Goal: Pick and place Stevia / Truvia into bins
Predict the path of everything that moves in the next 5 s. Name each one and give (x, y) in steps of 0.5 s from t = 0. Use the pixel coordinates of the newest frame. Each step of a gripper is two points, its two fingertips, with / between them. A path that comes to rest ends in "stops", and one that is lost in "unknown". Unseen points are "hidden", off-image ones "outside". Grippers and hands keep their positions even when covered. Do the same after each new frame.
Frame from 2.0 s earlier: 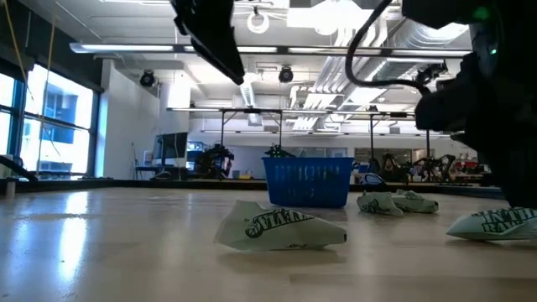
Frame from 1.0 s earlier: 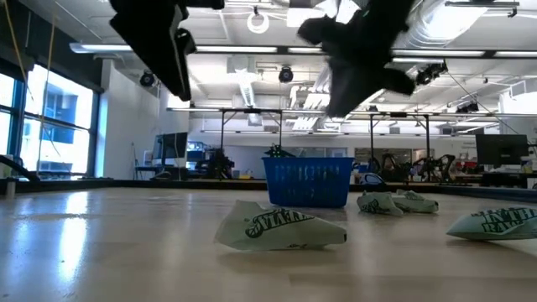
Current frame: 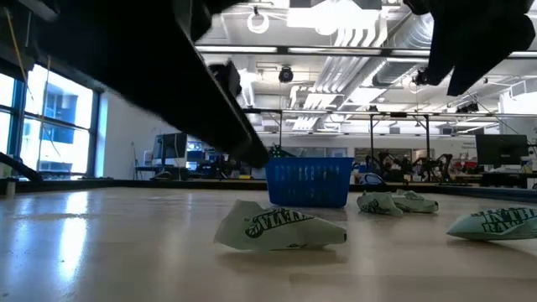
green Stevia packet: (279, 227) (295, 169) (309, 83) hidden hidden hidden hidden hidden hidden hidden hidden
robot's left gripper: (272, 144)/(249, 110) (264, 220)/(262, 221) (289, 122)/(290, 121) (286, 97)/(284, 73) (225, 108)/(222, 93) (208, 105)/(204, 93) (209, 105)/(207, 95) (199, 113)/(195, 105) (152, 148)/(150, 146) (171, 142)/(174, 136) (265, 105)/(253, 90)
robot's right gripper: (431, 85)/(450, 96) (413, 90)/(432, 95) (421, 72)/(439, 73) (511, 110)/(475, 116) outside/(493, 202) outside outside outside (452, 168)/(451, 168) (308, 128)/(310, 131) (419, 92)/(414, 95)

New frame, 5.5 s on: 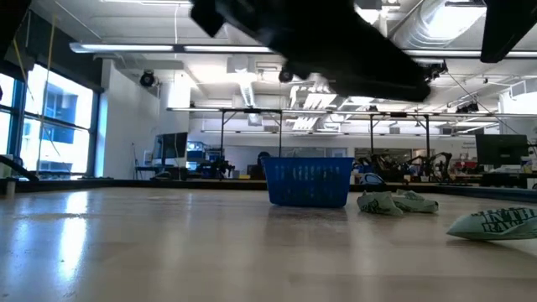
green Stevia packet: (500, 225) (500, 225) (457, 223) (334, 107) hidden hidden hidden hidden hidden hidden hidden
robot's left gripper: (426, 81)/(420, 59) (532, 176)/outside (443, 238)/(443, 241) (316, 80)/(316, 80) (286, 156)/(286, 152) (243, 44)/(236, 25) (190, 62)/(191, 45) (191, 65)/(193, 50) (158, 91)/(159, 80) (208, 69)/(201, 41) (370, 116)/(356, 119)
robot's right gripper: (485, 62)/(491, 63) (485, 63)/(491, 63) (485, 63)/(491, 63) (471, 62)/(479, 62) (450, 89)/(460, 89) (418, 170)/(435, 162) (400, 186)/(428, 189) (427, 214)/(437, 215) (323, 103)/(326, 105) (367, 95)/(387, 105) (486, 72)/(497, 82)

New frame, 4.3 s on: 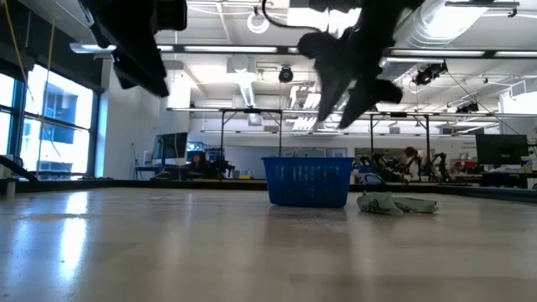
green Stevia packet: (380, 204) (380, 204) (380, 204) (380, 204) (387, 204) (380, 203) (382, 202) (359, 165) (331, 119) hidden hidden
blue plastic basket: (308, 181) (306, 181) (304, 181) (302, 181) (302, 181) (301, 181) (293, 181) (290, 181) stops
robot's left gripper: (166, 96)/(164, 75) (303, 79)/(289, 65) (399, 164)/(385, 181) (387, 178)/(377, 187) (387, 202)/(377, 212) (391, 166)/(389, 171) (384, 179)/(375, 189) (378, 208)/(373, 215) (347, 127)/(345, 127) (298, 140)/(299, 138) (281, 111)/(281, 106)
robot's right gripper: (319, 119)/(336, 128) (453, 78)/(464, 87) (513, 67)/(523, 79) (491, 70)/(507, 81) (472, 76)/(491, 84) (472, 75)/(491, 84) (471, 76)/(488, 84) (467, 76)/(485, 84) (470, 74)/(486, 82) (472, 71)/(480, 81) (434, 132)/(430, 129)

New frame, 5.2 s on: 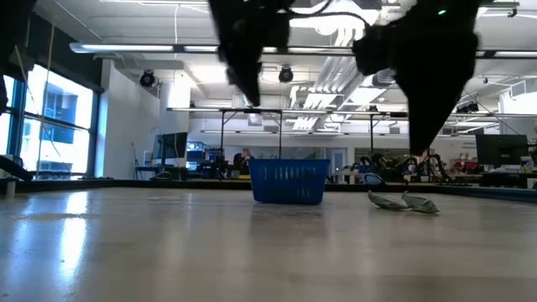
green Stevia packet: (420, 204) (419, 203) (417, 202) (355, 152) hidden hidden hidden hidden hidden hidden hidden
green Stevia packet: (387, 202) (382, 202) (377, 201) (375, 201) (375, 201) (375, 201) (375, 201) (375, 201) (373, 200) hidden hidden
blue plastic basket: (288, 180) (288, 180) (288, 180) (288, 180) (288, 180) (288, 180) (288, 180) (288, 180) (287, 180) (280, 180) (275, 180)
robot's left gripper: (263, 104)/(263, 98) (212, 100)/(214, 92) (213, 97)/(215, 89) (199, 103)/(200, 96) (202, 106)/(202, 98) (334, 99)/(333, 94) (384, 162)/(382, 169) (380, 192)/(373, 204) (368, 207)/(367, 208) (333, 102)/(332, 102) (272, 162)/(272, 162)
robot's right gripper: (420, 153)/(422, 149) (404, 187)/(426, 190) (413, 217)/(427, 217) (357, 148)/(357, 148) (310, 109)/(323, 117) (445, 89)/(463, 97) (466, 98)/(483, 105) (466, 98)/(482, 105) (468, 100)/(484, 105) (474, 98)/(488, 103) (487, 99)/(500, 105)

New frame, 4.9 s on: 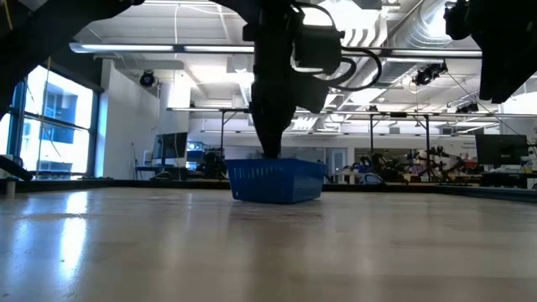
robot's left gripper: (273, 164)/(273, 164) (301, 87)/(301, 79) outside (223, 49)/(222, 35) (147, 96)/(141, 85) (137, 107)/(131, 99) (137, 121)/(131, 113) (137, 121)/(131, 113) (137, 121)/(131, 113) (137, 121)/(131, 113) (135, 111)/(128, 103)
robot's right gripper: (484, 99)/(495, 103) (450, 57)/(452, 83) outside outside/(446, 3) outside/(446, 31) (474, 12)/(448, 49) (442, 41)/(424, 74) (422, 62)/(413, 89) (437, 69)/(415, 74) (432, 79)/(413, 90) (432, 80)/(413, 91)

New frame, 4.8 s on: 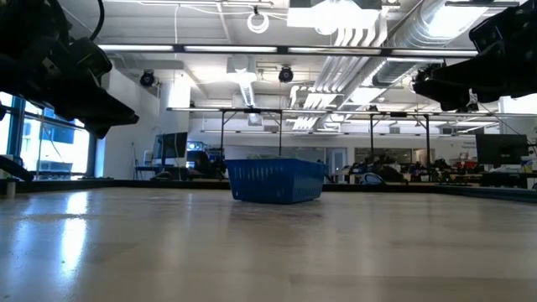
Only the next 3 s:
robot's left gripper: (137, 121)/(131, 113) (135, 71)/(128, 61) stops

